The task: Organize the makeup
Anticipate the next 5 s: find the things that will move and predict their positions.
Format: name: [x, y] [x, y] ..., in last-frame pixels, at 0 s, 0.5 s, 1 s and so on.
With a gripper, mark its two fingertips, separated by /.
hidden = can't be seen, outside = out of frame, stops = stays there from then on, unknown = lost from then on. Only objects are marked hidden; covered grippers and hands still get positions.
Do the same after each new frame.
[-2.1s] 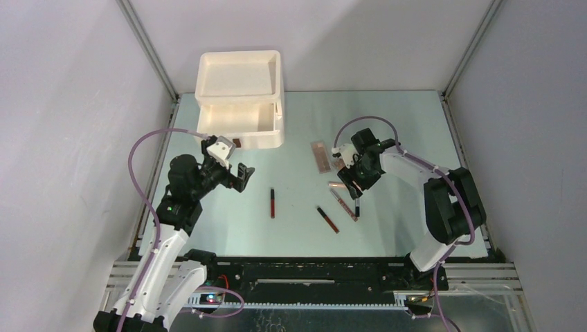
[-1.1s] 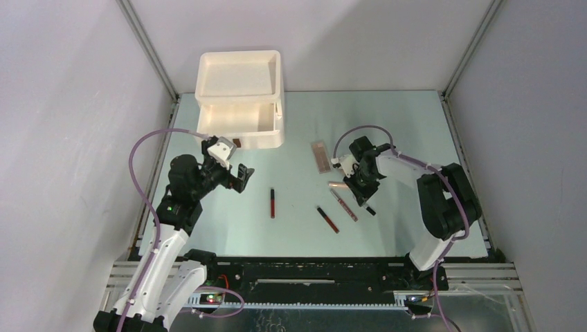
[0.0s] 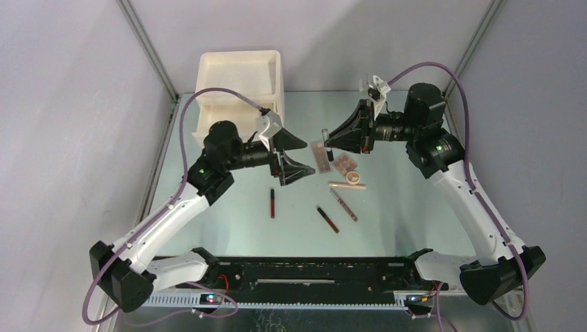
clear tube with black cap: [327, 145] [324, 146] [323, 146] hidden hidden hidden hidden hidden [246, 111] [243, 123] hidden
robot's left gripper: [308, 146]/[315, 170] [330, 151]/[332, 165] [333, 160]/[333, 161] [262, 125]/[263, 127] [233, 114]/[234, 116] [230, 117]/[230, 119] [231, 116]/[231, 124] [222, 98]/[223, 121] [201, 99]/[223, 125] [214, 127]/[241, 147] [217, 126]/[244, 147]
robot's right gripper: [325, 142]/[325, 139] [321, 143]/[321, 140] [321, 148]/[320, 135] [348, 163]/[357, 139] [350, 182]/[361, 162] [351, 184]/[361, 164] [350, 184]/[361, 165] [348, 183]/[361, 166] [341, 205]/[352, 188] [346, 218]/[354, 204] [348, 216]/[350, 211]

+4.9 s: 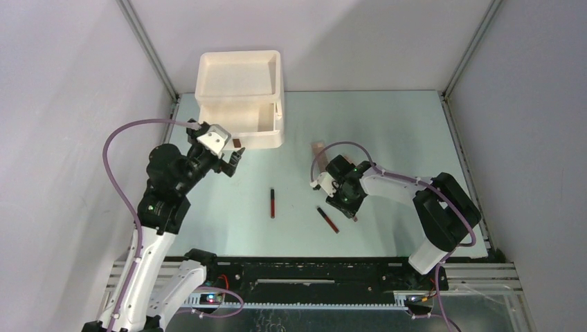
pink lip gloss with silver cap: [343, 205] [331, 184] [315, 139] [313, 140] [311, 141] [309, 149] [282, 147] hidden hidden hidden hidden
robot's left gripper: [217, 126]/[244, 147] [227, 129]/[251, 150] [270, 129]/[285, 151] [308, 135]/[313, 155] [318, 142]/[319, 154] [318, 149]/[318, 151] [282, 142]/[284, 145] [256, 134]/[258, 137] [244, 123]/[245, 126] [234, 112]/[235, 115] [233, 114]/[235, 122]
robot's right gripper: [348, 216]/[351, 210] [340, 193]/[340, 193] [323, 149]/[323, 149] [317, 152]/[317, 152] [315, 157]/[315, 157] [322, 166]/[320, 145] [346, 171]/[356, 149] [354, 185]/[366, 166] stops

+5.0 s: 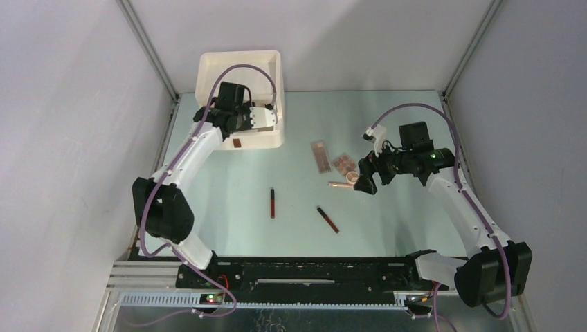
peach cosmetic tube: [347, 185] [347, 185] [347, 185] [347, 185] [347, 185] [346, 186] [333, 175] [318, 159] [308, 147] [301, 139] hidden
robot's left gripper: [233, 113]/[235, 122] [222, 93]/[231, 119] [212, 113]/[239, 134] [224, 131]/[250, 147] [226, 131]/[252, 147] [227, 131]/[253, 149] [227, 131]/[253, 149] [258, 126]/[276, 146] [296, 132]/[302, 154] [309, 139]/[310, 149] [304, 142]/[304, 143]
robot's right gripper: [355, 186]/[369, 170] [356, 189]/[371, 172] [360, 191]/[374, 173] [361, 193]/[372, 175] [356, 194]/[363, 178] [358, 193]/[360, 188] [349, 191]/[349, 191] [324, 151]/[324, 151] [310, 150]/[310, 150] [308, 158]/[308, 158] [319, 165]/[319, 144]

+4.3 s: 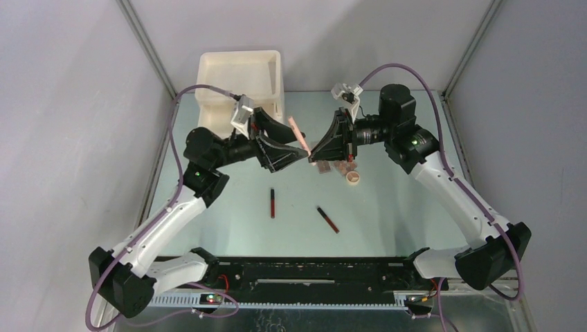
peach cosmetic tube: [301, 139] hidden hidden hidden hidden [256, 130] hidden hidden hidden hidden hidden
brick-red lip gloss with black cap: [327, 219] [327, 219] [327, 219] [327, 219] [327, 219] [327, 219] [327, 219] [327, 219] [328, 214] [332, 194] [341, 155]
robot's left gripper: [305, 135]/[308, 152] [310, 145]/[310, 145] [267, 123]/[267, 124] [232, 108]/[232, 108] [232, 107]/[232, 109] [232, 114]/[233, 119] [227, 102]/[231, 121] [197, 92]/[220, 116] [203, 119]/[233, 138] [222, 125]/[249, 146] [244, 129]/[264, 150]
robot's right gripper: [308, 157]/[308, 157] [311, 168]/[308, 152] [331, 177]/[336, 156] [329, 196]/[335, 176] [330, 197]/[337, 178] [328, 200]/[336, 181] [326, 207]/[335, 188] [329, 226]/[335, 205] [329, 226]/[331, 216] [334, 193]/[334, 193] [345, 157]/[345, 157]

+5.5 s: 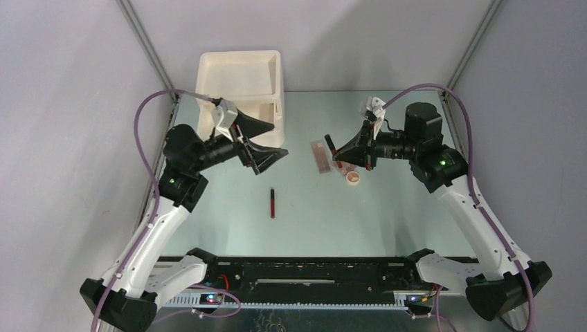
brick-red lip gloss with black cap: [334, 151] [327, 162] [322, 169] [320, 170] [304, 160] hidden hidden hidden hidden [245, 116] [243, 120]
robot's left gripper: [275, 127]/[287, 150] [303, 137]/[308, 165] [324, 156]/[325, 173] [327, 164]/[327, 167] [301, 146]/[303, 150] [256, 112]/[258, 116] [238, 107]/[240, 110] [236, 111]/[237, 114] [233, 101]/[238, 120] [207, 106]/[230, 130] [244, 173]/[261, 196]
robot's right gripper: [335, 154]/[335, 154] [326, 165]/[326, 165] [322, 172]/[322, 172] [322, 177]/[321, 172] [330, 185]/[330, 162] [338, 181]/[341, 158] [338, 182]/[342, 159] [338, 182]/[342, 159] [338, 182]/[342, 159] [339, 181]/[343, 158] [344, 176]/[350, 154]

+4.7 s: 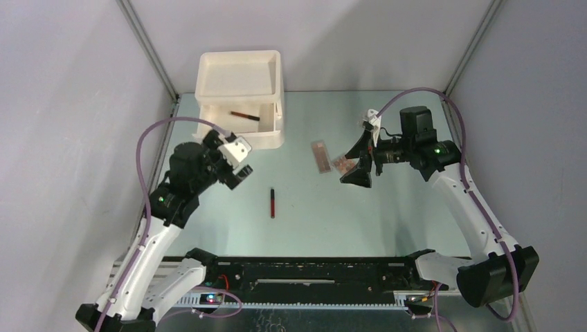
brick-red lip gloss with black cap: [245, 116] [241, 123] [238, 130] [238, 130] [238, 130] [238, 130] [238, 130] [238, 130] [238, 130] hidden [238, 130]
robot's left gripper: [224, 143]/[245, 165] [255, 181]/[272, 201] [262, 193]/[279, 208] [266, 196]/[282, 206] [266, 203]/[280, 210] [273, 206]/[282, 210] [279, 208]/[281, 209] [286, 191]/[287, 193] [261, 143]/[262, 145] [237, 119]/[238, 121] [233, 107]/[233, 109]

